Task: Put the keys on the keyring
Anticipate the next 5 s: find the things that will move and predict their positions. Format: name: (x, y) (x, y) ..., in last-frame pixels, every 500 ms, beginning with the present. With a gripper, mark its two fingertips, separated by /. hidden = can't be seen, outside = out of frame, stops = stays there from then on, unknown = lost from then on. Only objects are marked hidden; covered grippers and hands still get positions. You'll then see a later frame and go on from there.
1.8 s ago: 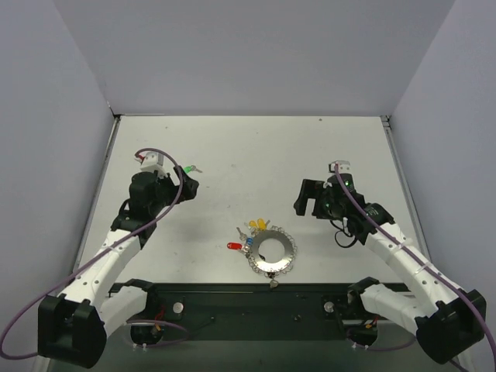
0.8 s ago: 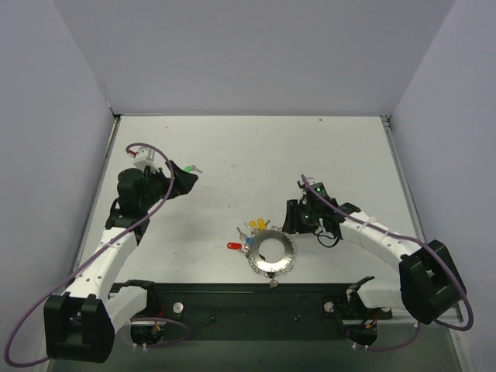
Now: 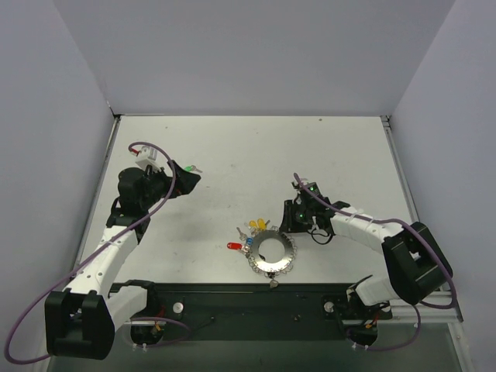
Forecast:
metal ring disc with keyrings and tagged keys: (270, 250) (269, 250) (268, 250) (268, 250) (273, 245) (281, 237) (287, 232) stops
robot's left gripper: (180, 179)/(199, 175) (181, 179)/(199, 175) (181, 180)/(200, 176) (183, 181)/(201, 177) (183, 180)/(201, 177) (183, 181)/(201, 177) (183, 181)/(201, 177) (184, 183)/(202, 179) (217, 192)/(237, 193) (233, 202)/(254, 205) (231, 202)/(252, 205)
robot's right gripper: (281, 230)/(284, 230) (279, 229)/(280, 229) (278, 230)/(279, 230) (278, 229)/(278, 229) (282, 216)/(282, 216) (291, 183)/(291, 183) (265, 237)/(272, 234) (272, 213)/(290, 210) (282, 211)/(300, 211) (285, 214)/(298, 215) (274, 226)/(285, 226)

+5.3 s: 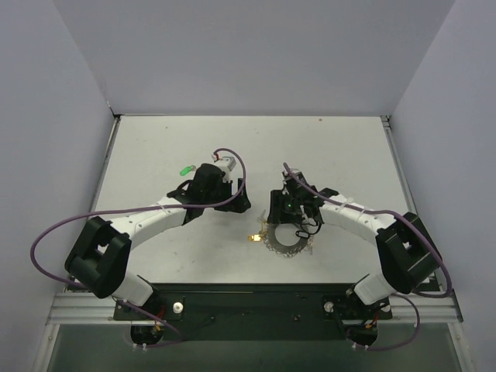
robot's left gripper: (228, 201)/(250, 205) (225, 202)/(247, 205) (224, 202)/(247, 205) (224, 202)/(247, 205) (224, 202)/(247, 205) (224, 202)/(247, 205) (222, 206)/(245, 210) (221, 205)/(243, 209) (218, 207)/(241, 211) (217, 207)/(240, 212) (213, 199)/(235, 206)
robot's right gripper: (270, 222)/(279, 221) (272, 219)/(276, 219) (272, 218)/(273, 218) (271, 220)/(272, 220) (268, 218)/(273, 218) (269, 225)/(279, 224) (279, 243)/(285, 242) (283, 257)/(288, 256) (289, 254)/(290, 253) (289, 246)/(289, 246) (282, 226)/(282, 226)

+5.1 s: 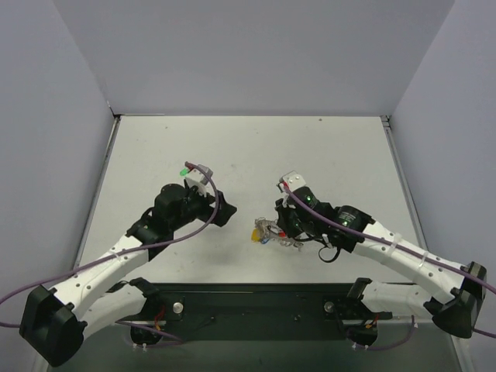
metal ring disc with keyrings and tagged keys: (277, 232) (264, 244) (260, 237) (264, 234) (264, 227) (263, 230) (262, 235) (259, 226) (258, 229) (251, 237) (249, 238)
robot's left gripper: (216, 198)/(236, 207) (240, 200)/(247, 218) (252, 213)/(253, 225) (261, 215)/(261, 223) (264, 212)/(264, 220) (264, 210)/(264, 214) (264, 213)/(264, 214) (261, 210)/(261, 210) (255, 207)/(255, 207) (254, 206)/(254, 206) (236, 195)/(242, 202)
robot's right gripper: (279, 224)/(279, 224) (269, 226)/(269, 226) (267, 217)/(267, 217) (266, 215)/(266, 215) (267, 215)/(267, 215) (267, 215)/(267, 215) (266, 214)/(266, 214) (267, 210)/(267, 210) (268, 206)/(268, 205) (268, 207)/(279, 193) (258, 209)/(276, 197)

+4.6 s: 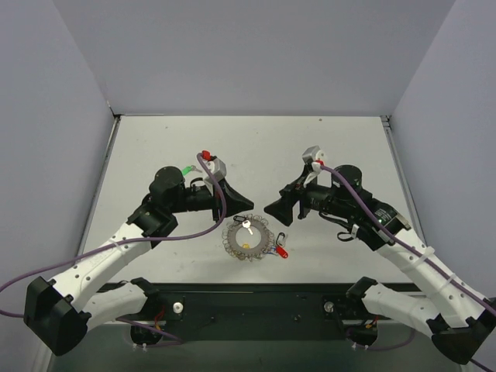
metal ring disc with keyrings and tagged keys: (249, 238) (249, 238) (249, 238) (249, 238) (249, 238) (249, 238) (249, 238) (248, 238) (247, 237) (246, 235) (246, 226)
robot's left gripper: (253, 205)/(253, 205) (221, 195)/(232, 200) (189, 200)/(201, 196) (191, 202)/(202, 198) (192, 202)/(203, 198) (192, 202)/(203, 198) (192, 202)/(203, 198) (193, 202)/(203, 198) (193, 202)/(204, 199) (194, 202)/(205, 199) (197, 191)/(206, 191)
robot's right gripper: (265, 207)/(278, 193) (256, 213)/(274, 202) (239, 228)/(249, 221) (231, 230)/(241, 225) (230, 224)/(237, 222) (232, 227)/(237, 226) (229, 229)/(234, 227) (228, 229)/(231, 228) (226, 229)/(228, 229) (228, 227)/(228, 227) (238, 205)/(238, 205)

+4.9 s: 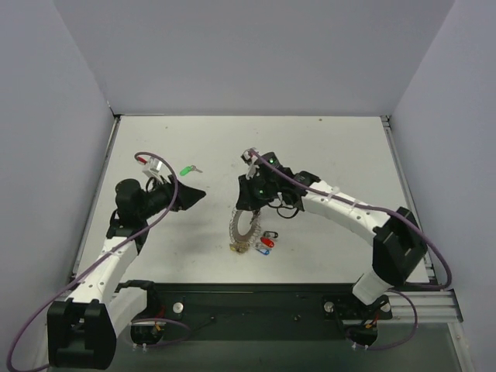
metal ring disc with keyrings and tagged keys: (246, 226) (252, 234) (253, 236) (254, 238) (256, 240) (253, 234) (247, 227) (245, 228) (241, 224) (243, 227) (250, 226)
robot's left gripper: (196, 192)/(205, 192) (229, 188)/(234, 198) (240, 199)/(241, 207) (246, 208)/(246, 215) (250, 213)/(250, 213) (248, 212)/(248, 212) (242, 205)/(242, 205) (238, 203)/(238, 203) (238, 203)/(238, 203) (236, 194)/(239, 208) (230, 183)/(237, 205)
robot's right gripper: (237, 207)/(237, 207) (244, 208)/(244, 208) (246, 216)/(246, 216) (247, 216)/(247, 216) (249, 217)/(249, 217) (251, 206)/(260, 186) (252, 198)/(257, 186) (246, 204)/(247, 198) (242, 204)/(242, 203) (242, 205)/(242, 205) (251, 211)/(251, 211)

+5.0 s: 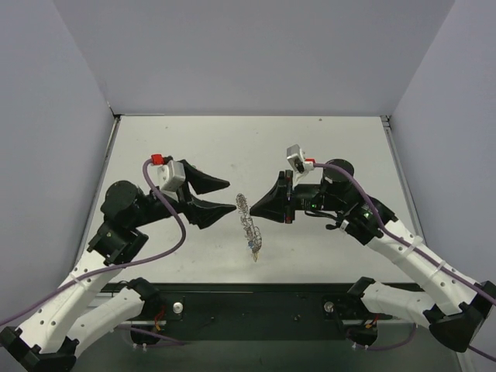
metal ring disc with keyrings and tagged keys: (250, 226) (253, 234) (252, 235) (252, 232) (252, 238) (255, 236) (250, 234) (252, 233) (251, 232) stops
robot's left gripper: (229, 182)/(236, 205) (237, 194)/(241, 208) (250, 205)/(251, 217) (254, 214)/(254, 219) (253, 215)/(253, 215) (252, 220)/(252, 220) (249, 220)/(249, 220) (249, 214)/(249, 214) (248, 214)/(248, 214) (248, 212)/(248, 212) (251, 205)/(252, 208)
robot's right gripper: (250, 211)/(250, 211) (254, 215)/(254, 215) (252, 217)/(252, 217) (253, 218)/(253, 218) (254, 217)/(254, 215) (266, 202)/(278, 177) (266, 210)/(274, 182) (258, 213)/(258, 194) (254, 212)/(253, 201) (251, 212)/(251, 212) (252, 208)/(252, 208)

